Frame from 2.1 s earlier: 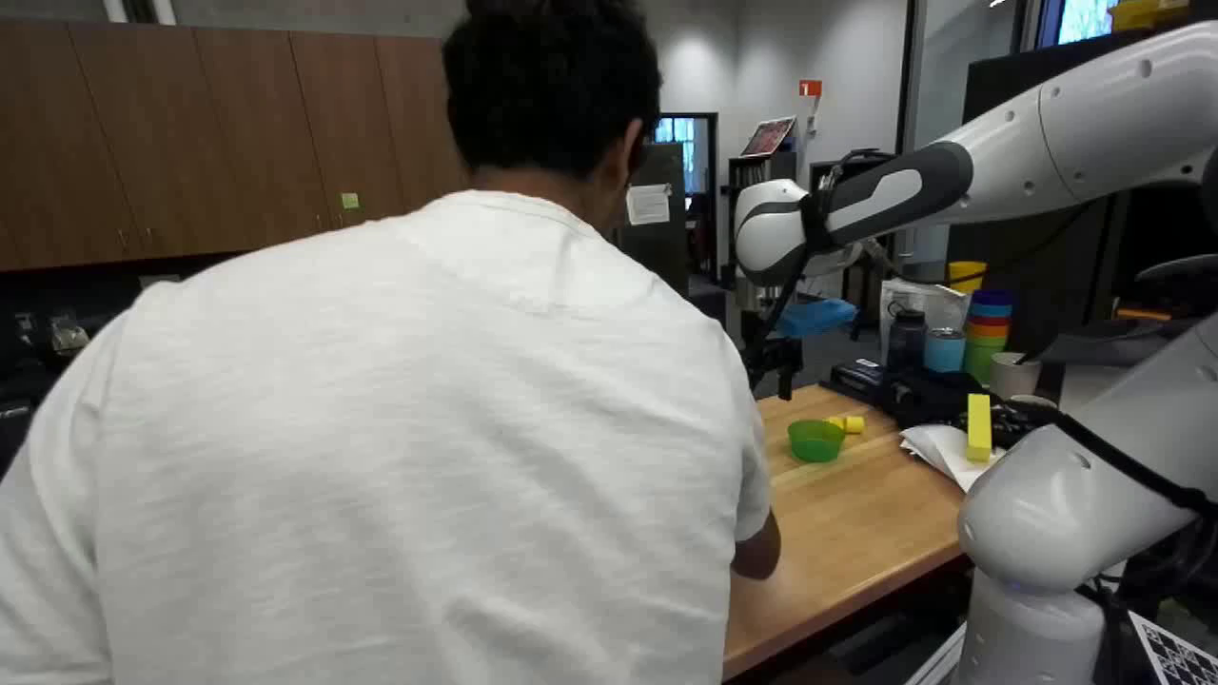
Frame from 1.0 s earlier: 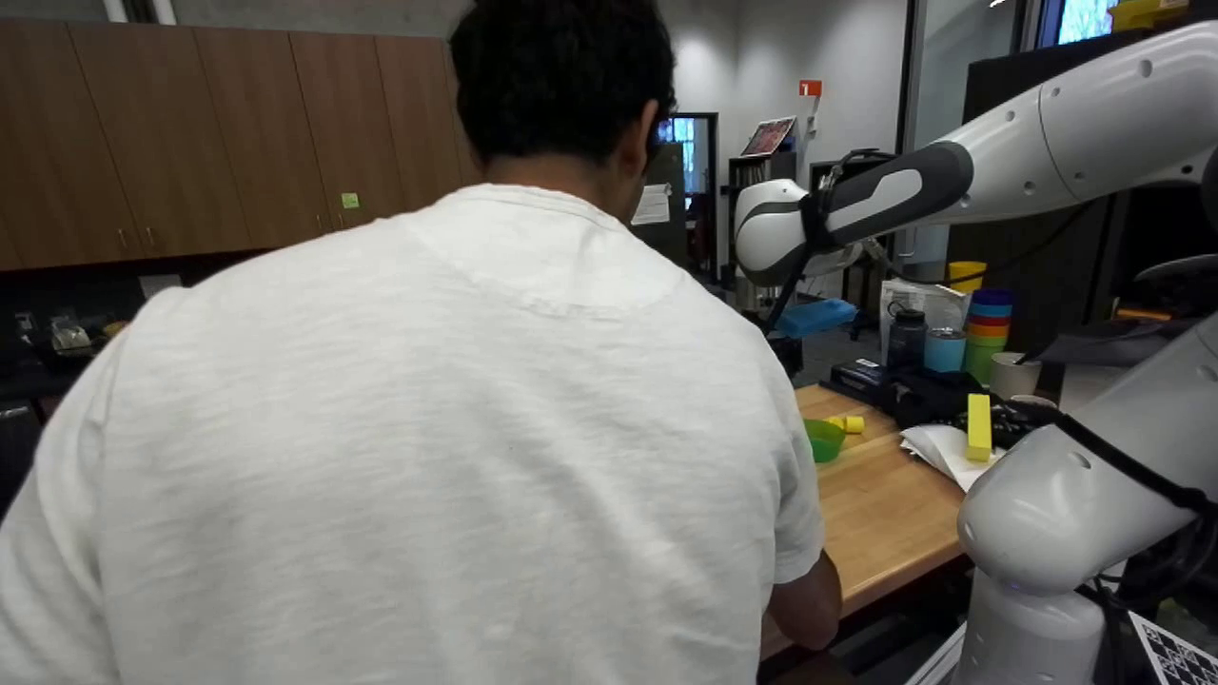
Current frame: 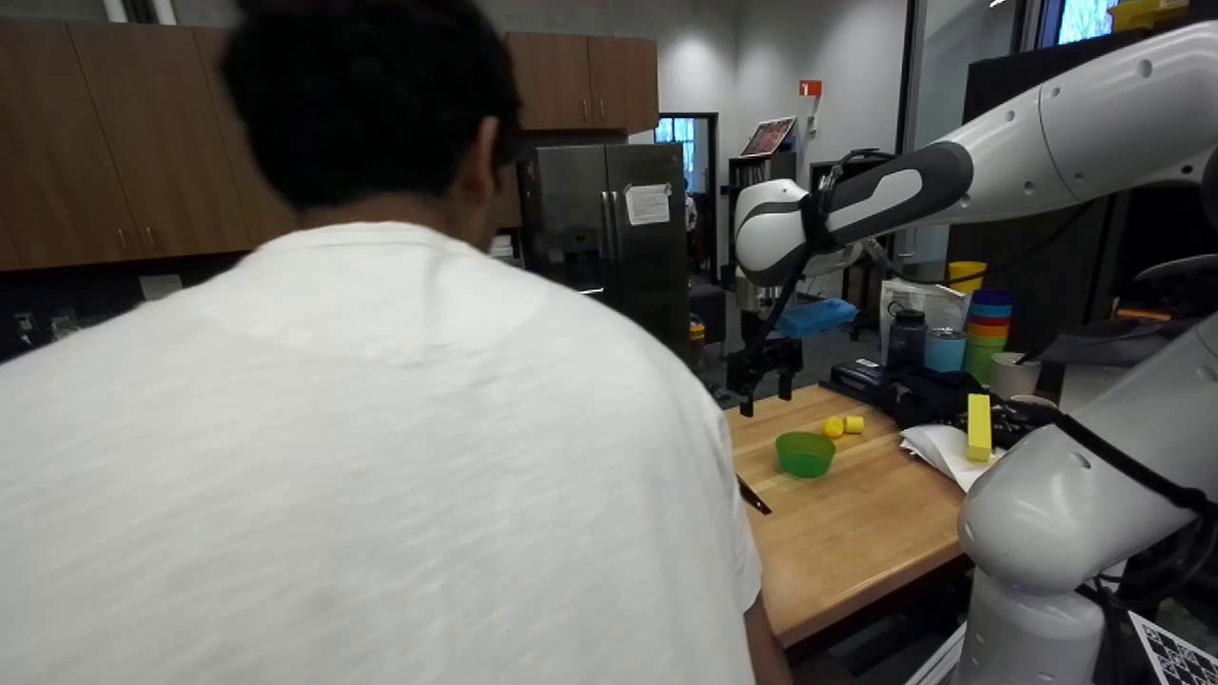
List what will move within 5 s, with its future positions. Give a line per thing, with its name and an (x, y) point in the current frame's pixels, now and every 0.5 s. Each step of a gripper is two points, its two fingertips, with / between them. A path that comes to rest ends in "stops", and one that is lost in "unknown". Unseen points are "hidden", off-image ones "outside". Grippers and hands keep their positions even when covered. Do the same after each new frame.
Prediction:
gripper: (783, 402)/(748, 418) (778, 404)/(745, 419) (772, 404)/(742, 420) (751, 371)/(716, 379) (727, 338)/(689, 338) (723, 345)/(683, 345) (728, 359)/(688, 360) (739, 373)/(698, 378) (741, 370)/(699, 375) (739, 375)/(697, 380) (735, 401)/(693, 408)

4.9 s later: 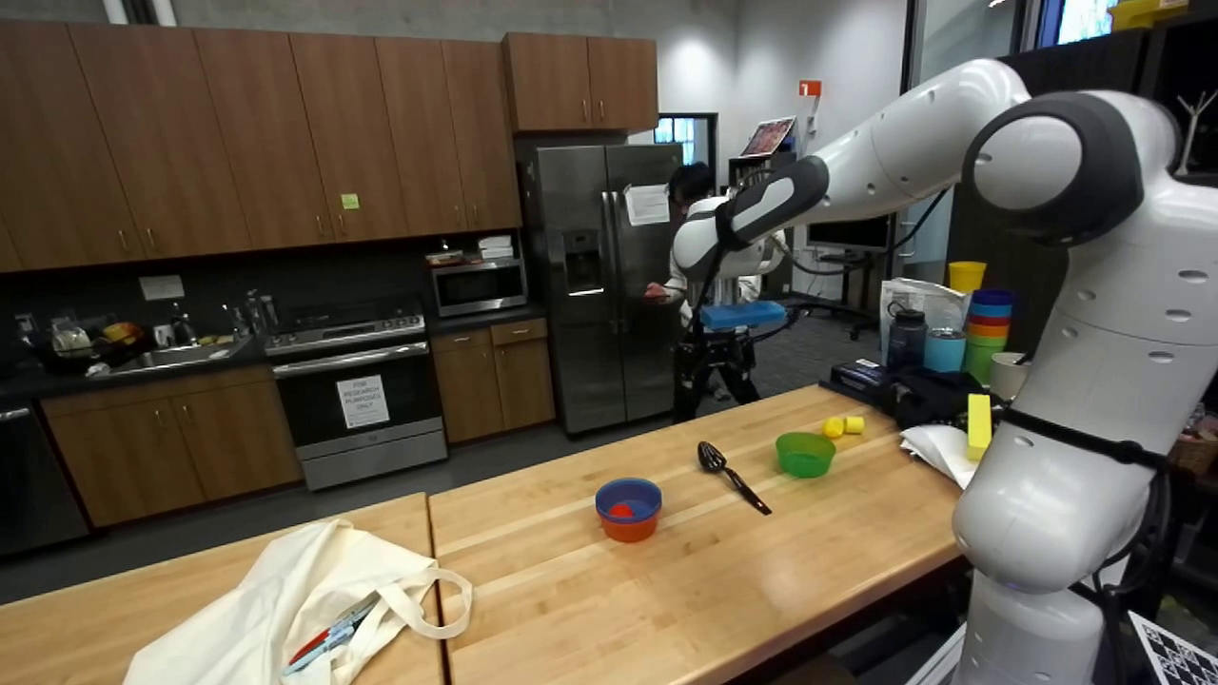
gripper: (736, 395)/(694, 402) (731, 410)/(690, 418) (731, 415)/(690, 424) (735, 425)/(695, 436) (738, 432)/(698, 443) (740, 436)/(699, 448) (736, 448)/(695, 461) (731, 461)/(692, 476) (734, 451)/(694, 465) (739, 459)/(701, 473) (742, 461)/(703, 476)

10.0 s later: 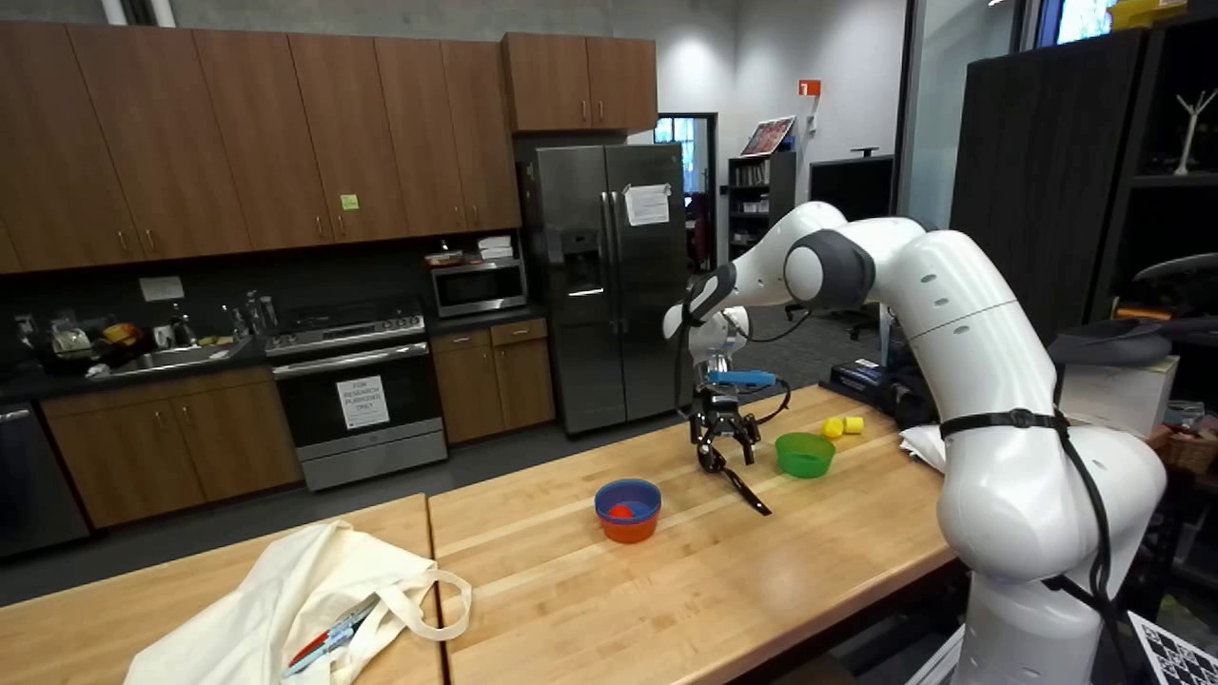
gripper: (750, 465)/(713, 466) (754, 467)/(718, 467) (753, 476)/(717, 477) (753, 478)/(718, 479) (759, 475)/(727, 477) (767, 468)/(741, 469) (765, 465)/(744, 466) (770, 456)/(756, 458) (766, 447)/(757, 452) (749, 453)/(732, 465) (733, 455)/(709, 473)

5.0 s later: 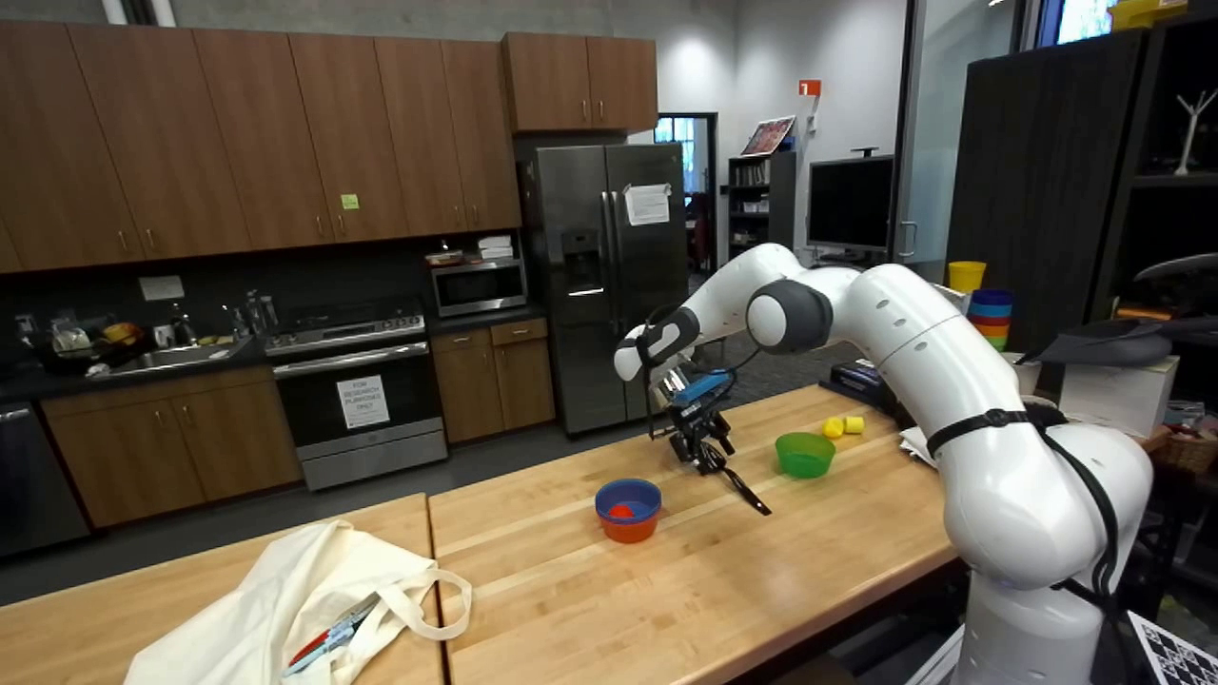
gripper: (733, 455)/(709, 473) (736, 452)/(708, 474) (739, 449)/(710, 473) (756, 424)/(733, 457) (759, 407)/(740, 440) (763, 404)/(745, 436) (748, 408)/(729, 441) (748, 407)/(732, 442) (750, 408)/(735, 444) (751, 417)/(737, 453) (751, 419)/(738, 455)

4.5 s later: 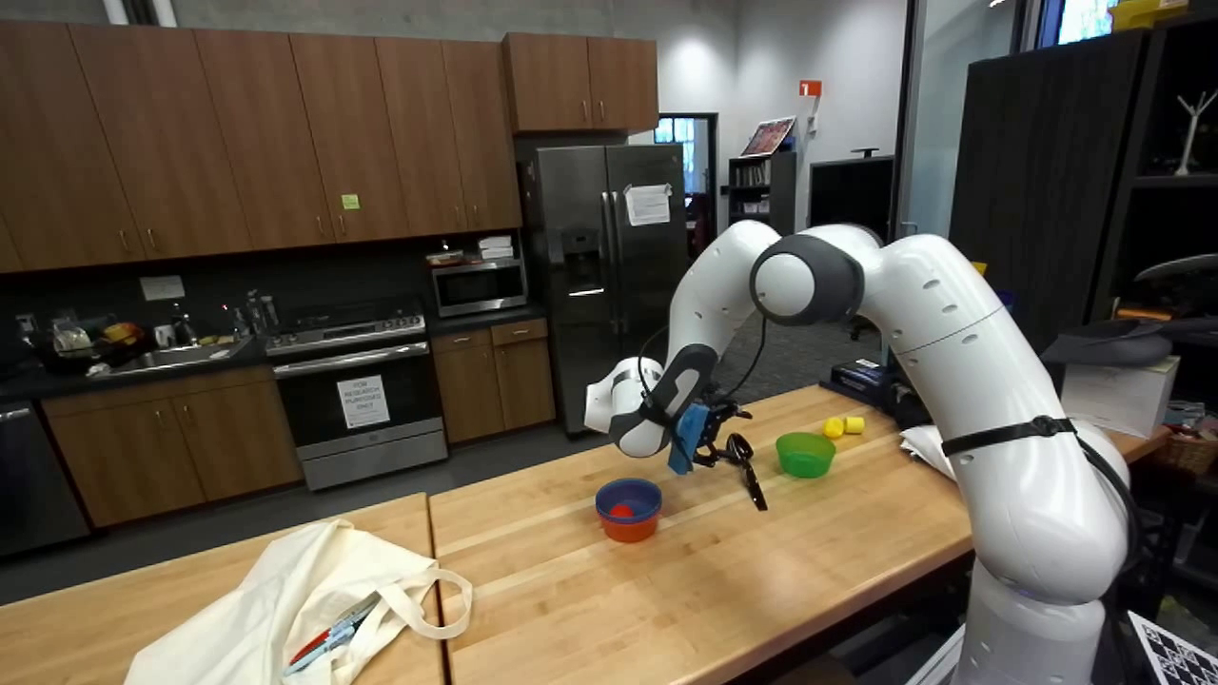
gripper: (751, 416)/(737, 453) (751, 419)/(738, 455) (750, 419)/(737, 456) (749, 425)/(737, 463) (750, 428)/(739, 466) (752, 431)/(742, 470) (752, 431)/(742, 469) (753, 431)/(744, 469) (759, 429)/(750, 467) (766, 427)/(757, 464) (768, 438)/(764, 455)

